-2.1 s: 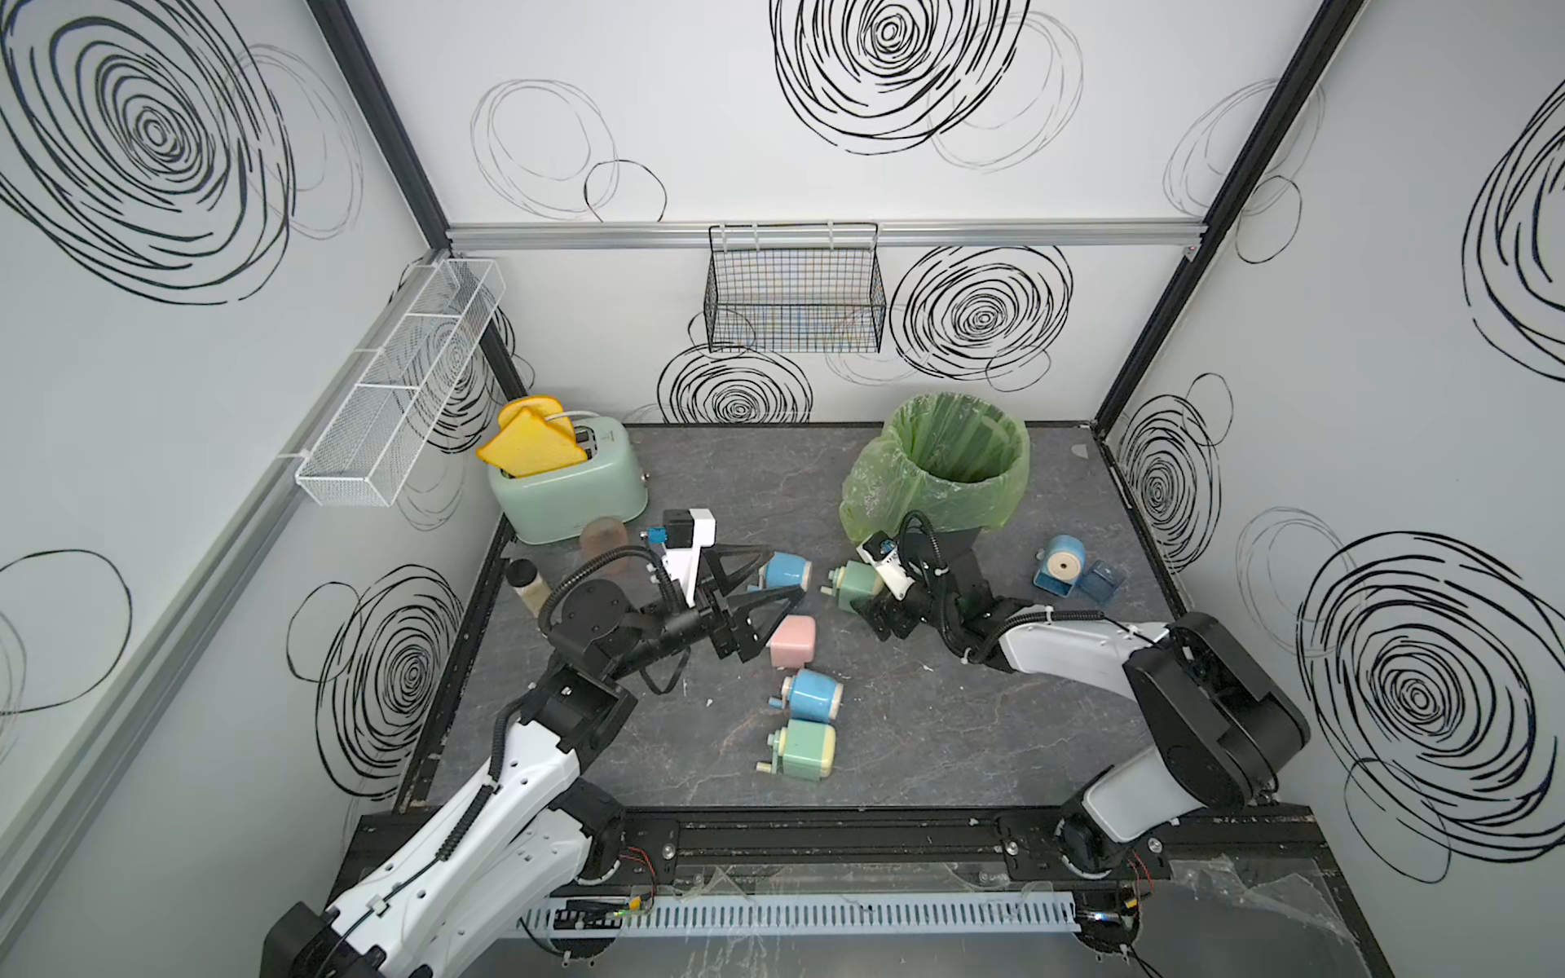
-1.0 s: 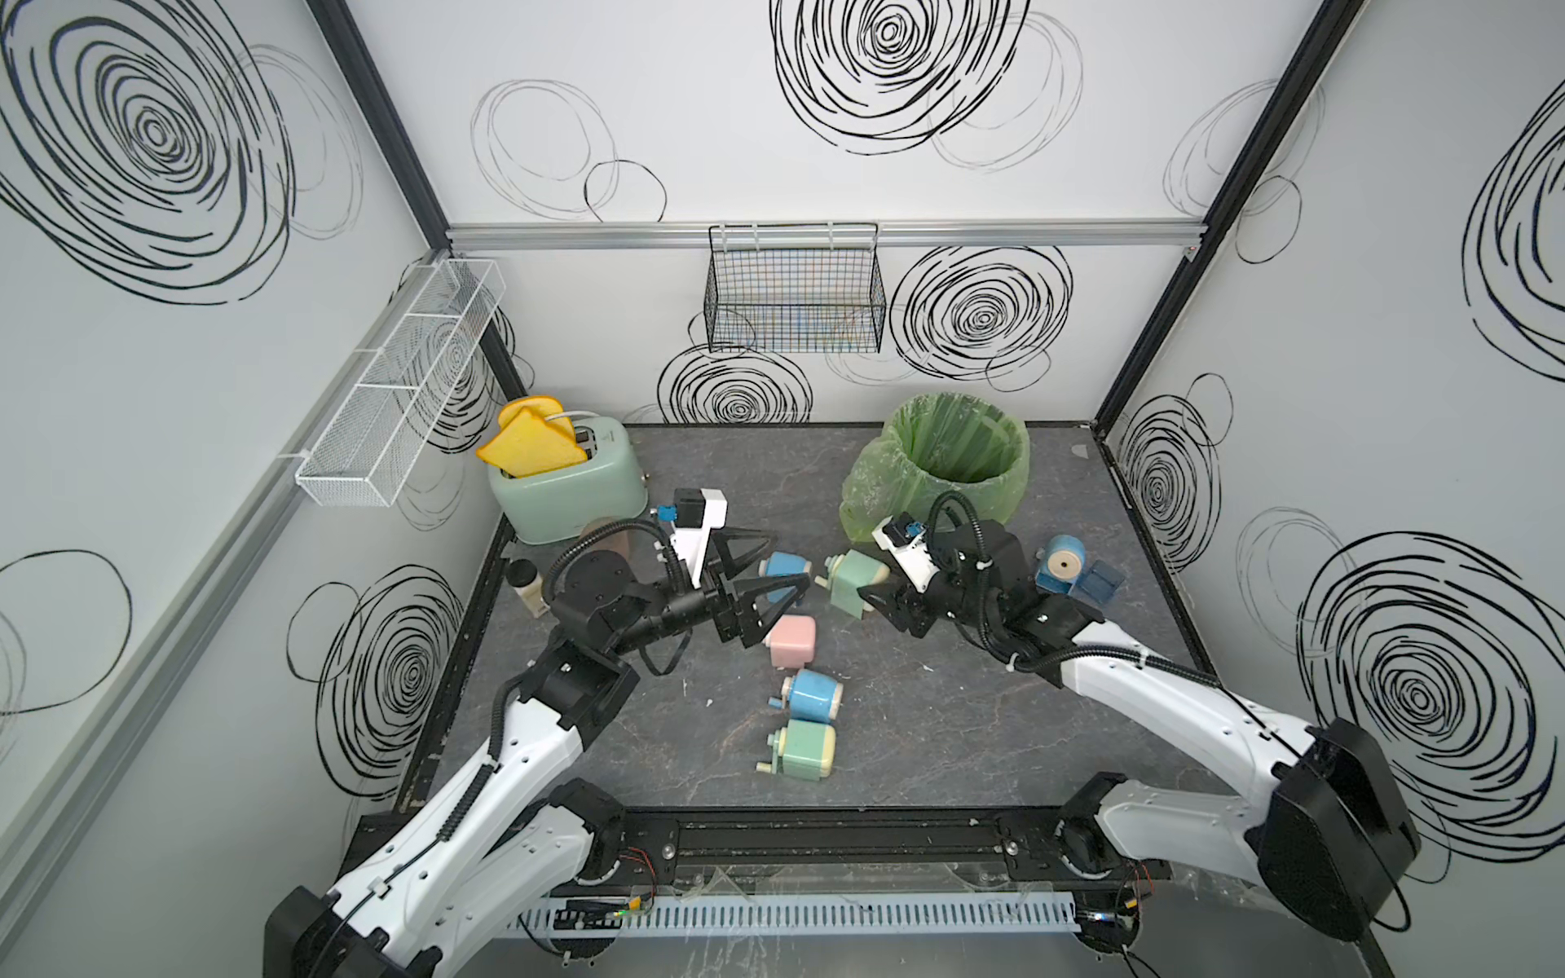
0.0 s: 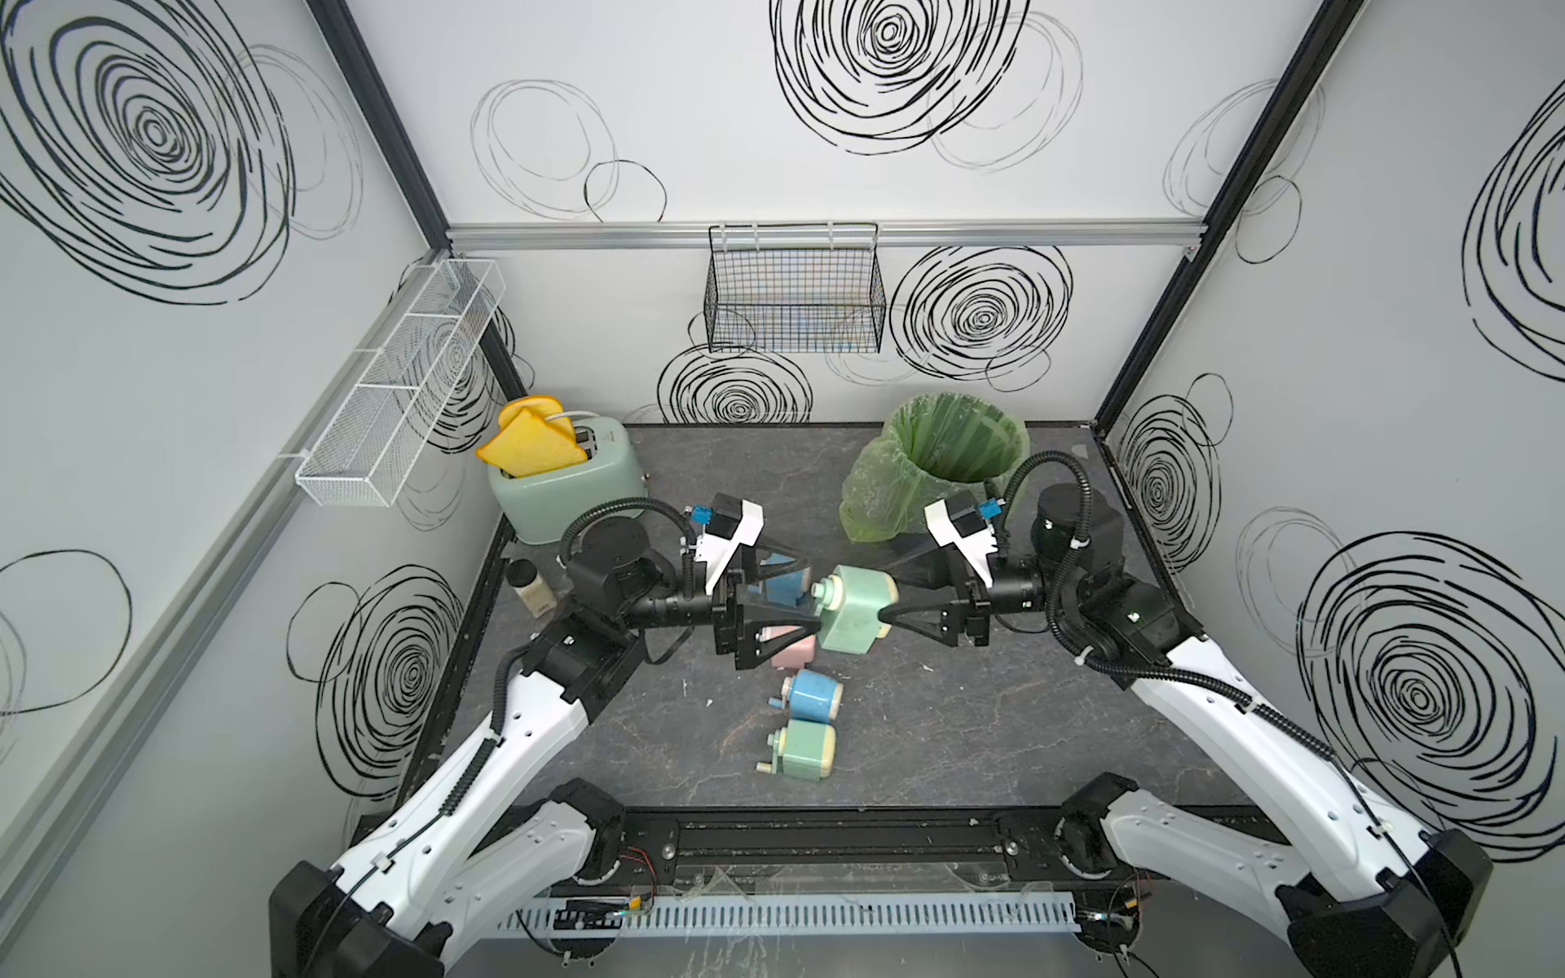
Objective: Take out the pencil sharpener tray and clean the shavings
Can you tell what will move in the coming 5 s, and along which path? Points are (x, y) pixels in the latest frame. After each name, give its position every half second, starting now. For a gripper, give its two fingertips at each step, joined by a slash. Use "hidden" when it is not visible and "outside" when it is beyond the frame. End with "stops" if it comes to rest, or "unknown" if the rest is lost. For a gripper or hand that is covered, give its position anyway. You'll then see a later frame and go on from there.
green pencil sharpener: (851, 609) (845, 603) (840, 600) (821, 576) (810, 570) (812, 577) (812, 577) (807, 572) (800, 548) (792, 540) (800, 555)
translucent red shavings tray: hidden hidden hidden hidden hidden hidden hidden (866, 577) (892, 519) (934, 450) hidden
robot's left gripper: (810, 562)/(819, 624) (827, 582)/(830, 643) (829, 590)/(832, 627) (802, 562)/(806, 592) (801, 562)/(800, 597) (803, 568)/(801, 605) (803, 567)/(801, 604) (800, 564)/(800, 600) (788, 540)/(795, 571) (779, 538)/(794, 564) (784, 550)/(798, 582)
robot's right gripper: (881, 613)/(877, 577) (875, 610)/(871, 572) (865, 607)/(862, 570) (870, 621)/(863, 559) (848, 617)/(839, 555) (828, 621)/(817, 567) (829, 613)/(821, 576) (874, 597)/(866, 562) (891, 574)/(893, 542) (919, 458)/(950, 440) (960, 435)/(990, 409)

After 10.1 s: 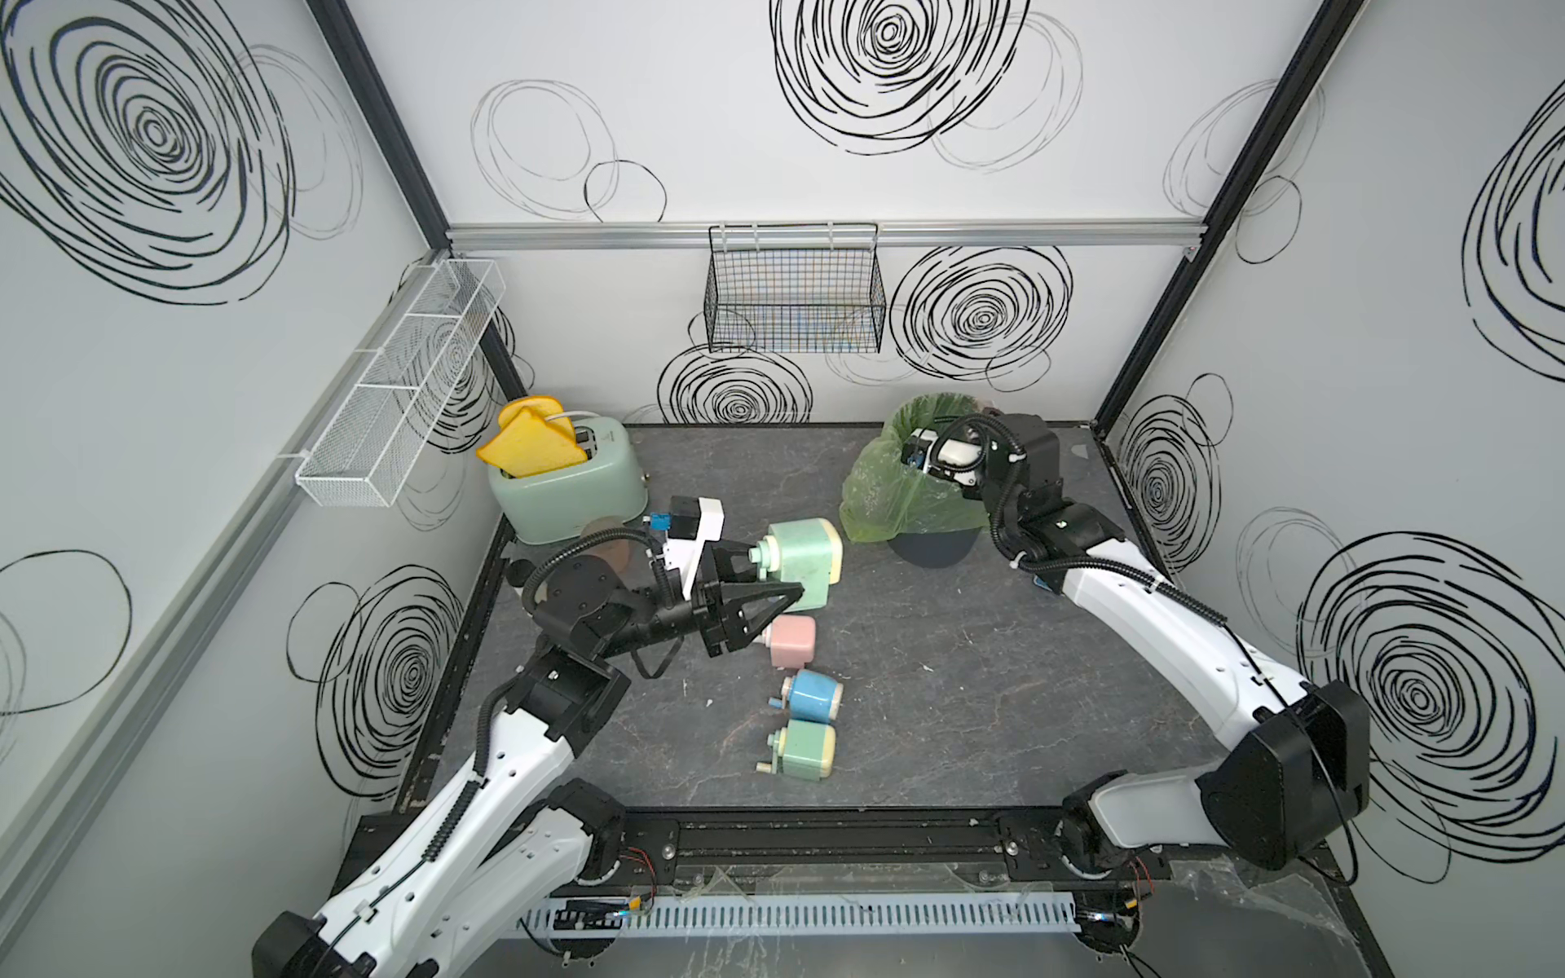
green pencil sharpener: (802, 560) (803, 560) (804, 560) (805, 557) (806, 548) (809, 550) (820, 564) (837, 582) (853, 599) (855, 605) (858, 615)
translucent red shavings tray: hidden hidden hidden (977, 414) (964, 512) (938, 587) (946, 602) (968, 603) (988, 604) stops
robot's left gripper: (786, 554)/(799, 587) (787, 555)/(799, 587) (788, 555)/(800, 587) (791, 553)/(802, 584) (796, 539)/(803, 571) (806, 549)/(811, 585) (808, 555)/(818, 587) (840, 593)/(854, 622) (842, 593)/(856, 622) (838, 592)/(852, 621) (844, 604)/(853, 636)
robot's right gripper: (980, 445)/(990, 412) (970, 449)/(981, 416) (980, 441)/(993, 408) (997, 427)/(1034, 400) (945, 552)/(965, 520) (931, 618)/(936, 584) (946, 617)/(972, 612) (964, 615)/(995, 620) (970, 608)/(1001, 616) (963, 614)/(1006, 624) (939, 619)/(977, 606)

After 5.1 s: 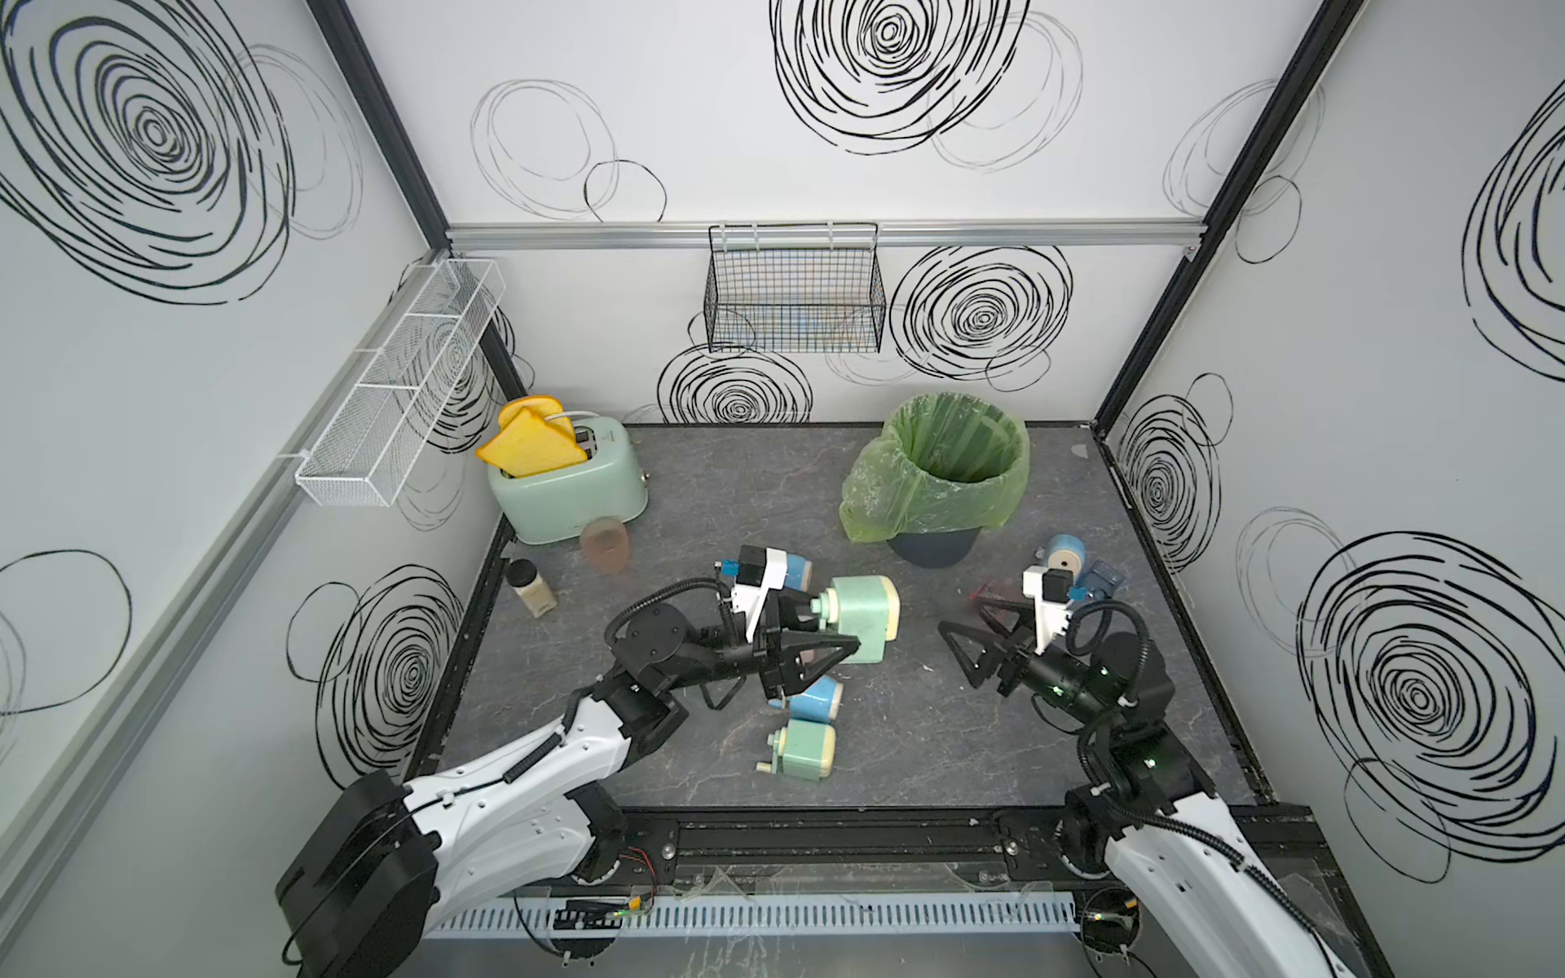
green pencil sharpener: (858, 616) (888, 658) (887, 660) (887, 652) (903, 638) (927, 629) (940, 603) stops
robot's left gripper: (848, 608)/(855, 641) (878, 648)/(875, 684) (879, 652)/(875, 689) (875, 639)/(873, 688) (765, 542)/(794, 567) stops
robot's right gripper: (939, 625)/(970, 603) (930, 675)/(926, 612) (902, 682)/(893, 627) (894, 662)/(890, 626) (898, 638)/(919, 622) (927, 625)/(959, 622) (926, 598)/(960, 600) (921, 601)/(974, 603) (905, 599)/(964, 593) (852, 647)/(904, 627) (867, 640)/(923, 631)

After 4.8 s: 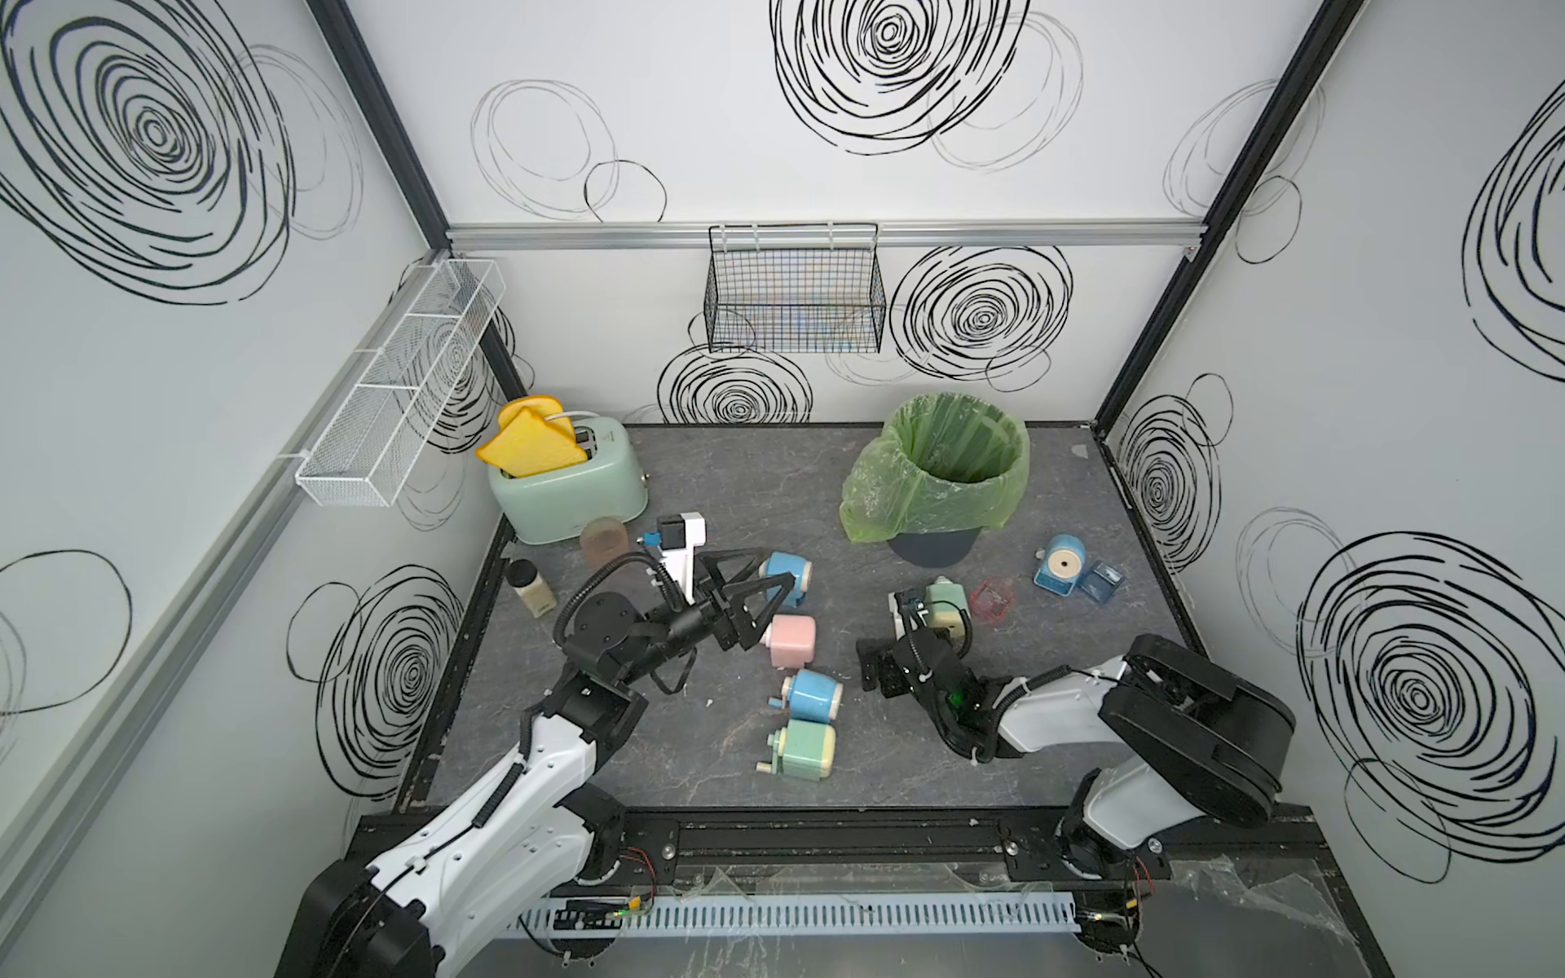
green pencil sharpener: (946, 601) (963, 601) (978, 589) stops
green pencil sharpener: (805, 748) (805, 748) (805, 748) (805, 748) (805, 748) (805, 748) (805, 748) (806, 749) (814, 756) (831, 650) (841, 645)
robot's left gripper: (764, 552)/(791, 577) (764, 553)/(791, 578) (766, 554)/(792, 579) (767, 555)/(793, 579) (765, 557)/(793, 581) (764, 556)/(791, 579) (759, 556)/(788, 580) (758, 556)/(788, 580) (767, 557)/(793, 585) (802, 571)/(822, 611) (819, 584)/(838, 631)
robot's right gripper: (859, 645)/(914, 633) (881, 620)/(937, 619) (894, 605)/(949, 608) (851, 619)/(897, 605) (838, 682)/(866, 639) (842, 771)/(860, 707) (816, 788)/(833, 722) (810, 779)/(822, 730) (827, 775)/(833, 735) (841, 671)/(852, 640) (853, 662)/(858, 634)

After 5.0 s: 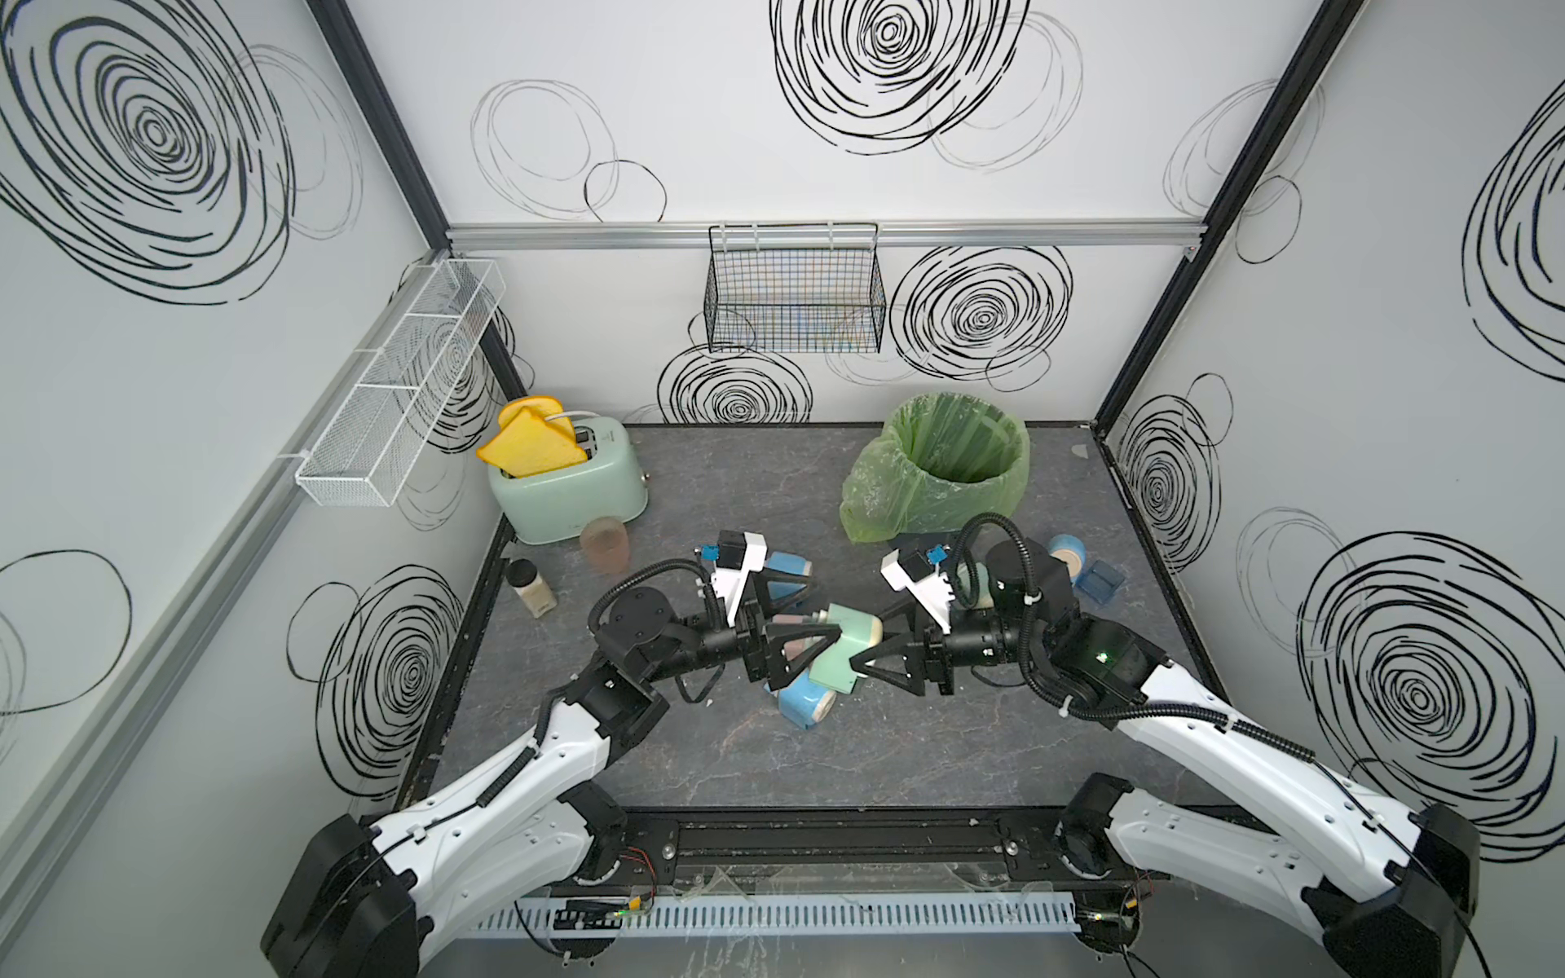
blue pencil sharpener: (1059, 565) hidden hidden hidden hidden hidden (1081, 550) stops
robot's left gripper: (819, 584)/(838, 631) (837, 611)/(847, 642) (839, 612)/(846, 638) (841, 609)/(848, 650) (844, 602)/(854, 661) (835, 596)/(845, 650) (845, 613)/(850, 660) (843, 620)/(846, 655) (816, 615)/(816, 655) stops
robot's right gripper: (853, 662)/(858, 634) (867, 654)/(871, 624) (872, 657)/(872, 623) (873, 654)/(869, 625) (874, 653)/(869, 624) (876, 656)/(870, 625) (874, 661)/(866, 629) (873, 659)/(865, 616) (892, 653)/(877, 599) (874, 685)/(853, 621) (846, 671)/(836, 618)

